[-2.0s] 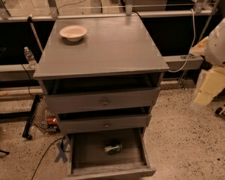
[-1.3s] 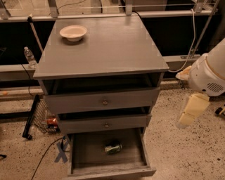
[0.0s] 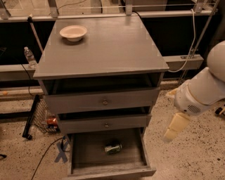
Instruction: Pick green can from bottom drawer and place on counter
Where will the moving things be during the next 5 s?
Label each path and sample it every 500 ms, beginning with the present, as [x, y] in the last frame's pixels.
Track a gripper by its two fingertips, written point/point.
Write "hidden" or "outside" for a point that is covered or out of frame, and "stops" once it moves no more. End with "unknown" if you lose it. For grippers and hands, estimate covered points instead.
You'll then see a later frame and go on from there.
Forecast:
robot gripper with yellow fingers: [166, 95]/[165, 141] [157, 104]/[155, 146] [151, 108]/[148, 148] [147, 111]/[144, 150] [143, 117]/[140, 153] [139, 122]/[137, 155] [136, 125]/[134, 158] [134, 128]/[132, 160] [133, 130]/[132, 161] [133, 131]/[131, 161] [131, 133]/[129, 161]

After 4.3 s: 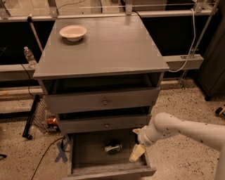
robot gripper with yellow fingers: [133, 131]/[131, 161] [132, 132]/[130, 160] [130, 133]/[128, 160] [129, 134]/[127, 160] [128, 134]/[126, 160] [126, 135]/[124, 159] [124, 135]/[122, 160] [122, 135]/[120, 159] [120, 135]/[118, 159] [119, 136]/[117, 160] [116, 137]/[115, 160]

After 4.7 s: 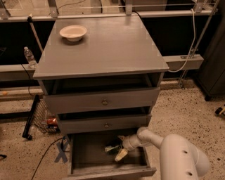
green can: [113, 148] [113, 148] [113, 149] [112, 150] [111, 151] [111, 151] [110, 152] [108, 157] [108, 156] [107, 155] [108, 152]
robot gripper with yellow fingers: [118, 136]/[116, 160] [115, 137]/[114, 160] [113, 139]/[112, 158] [111, 142]/[111, 156] [110, 145]/[110, 154] [110, 145]/[109, 155] [109, 146]/[109, 155] [107, 150]/[107, 160] [107, 149]/[107, 160] [106, 148]/[107, 159] [107, 144]/[108, 156]

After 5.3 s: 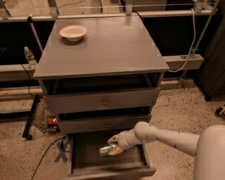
green can: [109, 149] [109, 147] [109, 144] [110, 141] [109, 139] [109, 132] [111, 124] [114, 116] [116, 113] [118, 106] [119, 96]
robot gripper with yellow fingers: [108, 142]/[108, 154] [108, 139]/[109, 151] [108, 136]/[109, 149] [108, 133]/[110, 146] [108, 131]/[110, 144] [108, 124]/[110, 138] [109, 116]/[112, 129] [112, 108]/[115, 122] [114, 104]/[117, 120] [116, 97]/[119, 112] [118, 87]/[121, 103]

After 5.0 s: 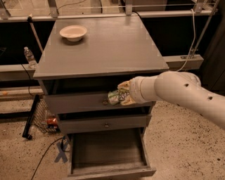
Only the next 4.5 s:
green can: [119, 96] [119, 87] [119, 81] [119, 70] [117, 59] [115, 52] [115, 46] [116, 45] [115, 45] [113, 44]
robot gripper with yellow fingers: [118, 87]/[121, 103] [118, 77]/[121, 94] [118, 70]/[122, 88] [117, 58]/[122, 77] [114, 47]/[121, 65] [113, 41]/[120, 58] [112, 36]/[119, 52] [113, 35]/[120, 51] [112, 36]/[118, 51] [111, 34]/[116, 50]

